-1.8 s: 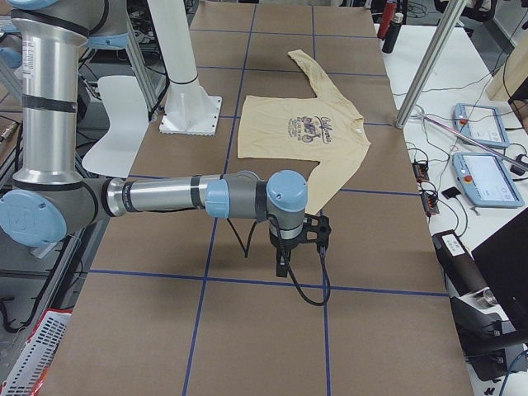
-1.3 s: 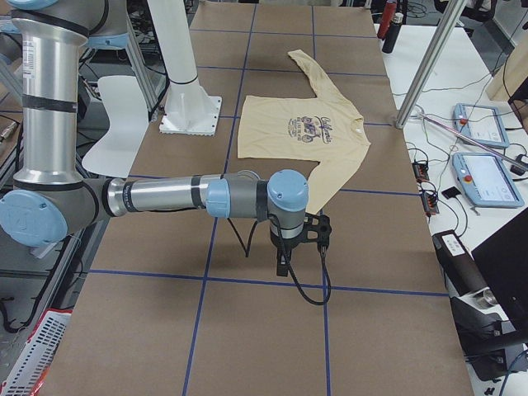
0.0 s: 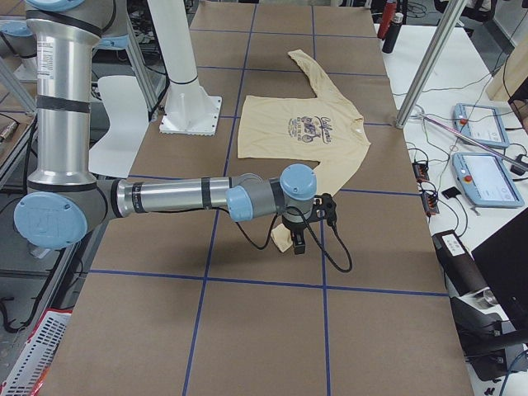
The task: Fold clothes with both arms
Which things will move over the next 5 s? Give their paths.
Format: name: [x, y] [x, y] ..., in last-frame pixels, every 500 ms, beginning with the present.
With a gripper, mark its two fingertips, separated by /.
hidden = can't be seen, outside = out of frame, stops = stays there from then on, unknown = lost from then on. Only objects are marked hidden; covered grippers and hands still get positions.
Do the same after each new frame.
robot's right gripper: [292, 222]/[297, 248] [290, 226]/[296, 250] [285, 222]/[292, 244] [282, 223]/[288, 244] [283, 229]/[289, 251] [284, 231]/[290, 252] [280, 233]/[286, 255] [279, 236]/[283, 254] [279, 233]/[283, 247] [281, 225]/[282, 226] [283, 219]/[283, 219]

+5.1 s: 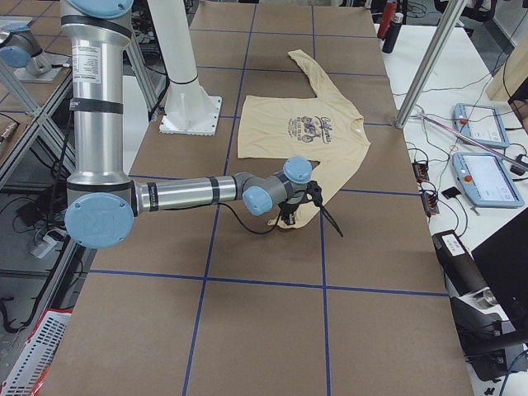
yellow long-sleeve shirt: [309, 136] [309, 133] [308, 130] [307, 128] stops
robot's left gripper: outside outside outside/[313, 0] outside/[313, 0] outside/[312, 1] outside/[312, 2] outside/[312, 2] outside/[313, 2] outside/[314, 2] outside/[315, 2] [320, 5]/[319, 9]
robot's right gripper: [284, 217]/[284, 218] [297, 184]/[297, 184] [314, 131]/[314, 132] [339, 90]/[339, 90] [349, 73]/[349, 73] [343, 77]/[343, 78] [337, 82]/[337, 82] [335, 86]/[335, 86] [338, 87]/[338, 88] [340, 76]/[340, 89] [339, 79]/[337, 95]

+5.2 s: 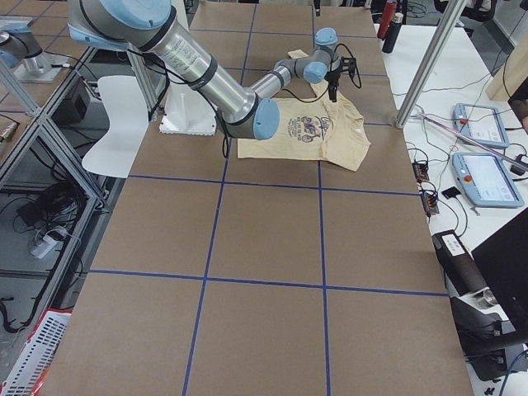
robot's left gripper: [318, 12]/[318, 17] [307, 37]/[308, 42] [299, 46]/[301, 53] [297, 48]/[299, 55] [297, 50]/[298, 56] [296, 50]/[297, 55] [296, 50]/[297, 55] [296, 51]/[297, 55] [296, 51]/[297, 55] stops
robot's right gripper: [336, 87]/[335, 102] [330, 107]/[328, 122] [320, 118]/[320, 133] stops

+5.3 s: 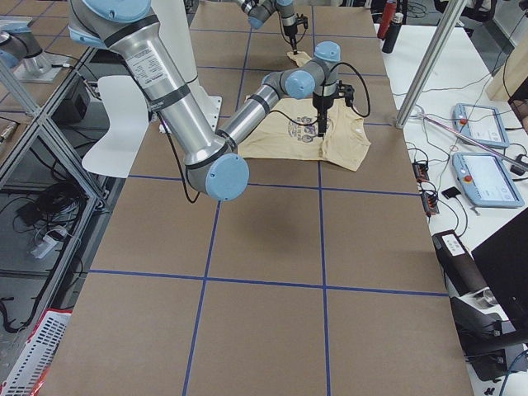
robot's left gripper: [296, 55]/[296, 55] [293, 54]/[293, 55] [303, 49]/[303, 49] [318, 48]/[318, 48] [325, 46]/[325, 46] [334, 56]/[334, 56] [336, 66]/[336, 66] [334, 90]/[334, 90] [328, 111]/[328, 111] [320, 122]/[320, 122] [321, 125]/[321, 125]
robot's right gripper: [320, 120]/[321, 136] [317, 125]/[318, 141] [309, 141]/[311, 158] [299, 153]/[301, 170] stops

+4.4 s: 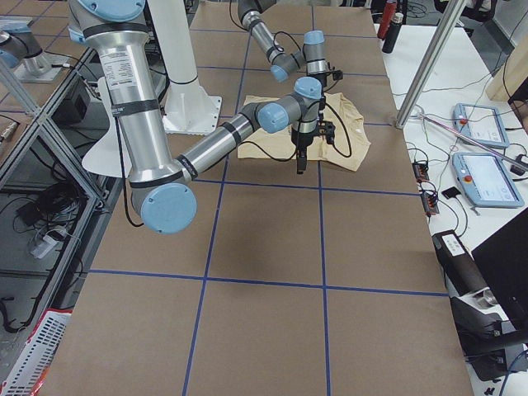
robot's left gripper: [321, 120]/[321, 120] [321, 124]/[321, 124] [320, 125]/[321, 125] [319, 120]/[321, 121] [317, 107]/[319, 107] [308, 79]/[311, 79] [302, 68]/[304, 69] stops
robot's right gripper: [299, 156]/[300, 173] [299, 156]/[300, 173] [300, 156]/[301, 174] [301, 152]/[302, 169] [299, 141]/[300, 159] [282, 134]/[279, 153] [258, 136]/[256, 153] [245, 143]/[244, 159] [242, 146]/[241, 161] [240, 152]/[239, 160] [240, 154]/[239, 160]

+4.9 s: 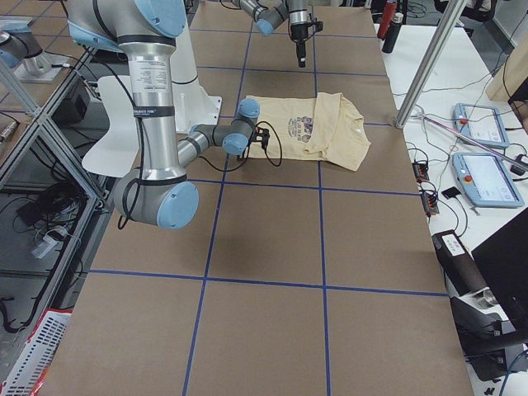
robot's left gripper: [301, 68]/[303, 69] [301, 69]/[303, 69] [301, 69]/[303, 69] [284, 76]/[285, 77] [261, 89]/[262, 95] [254, 92]/[255, 100] [251, 94]/[252, 101] [250, 96]/[251, 102] stops
robot's right gripper: [240, 153]/[239, 160] [241, 153]/[240, 157] [241, 154]/[241, 154] [242, 150]/[242, 151] [244, 148]/[244, 148] stops

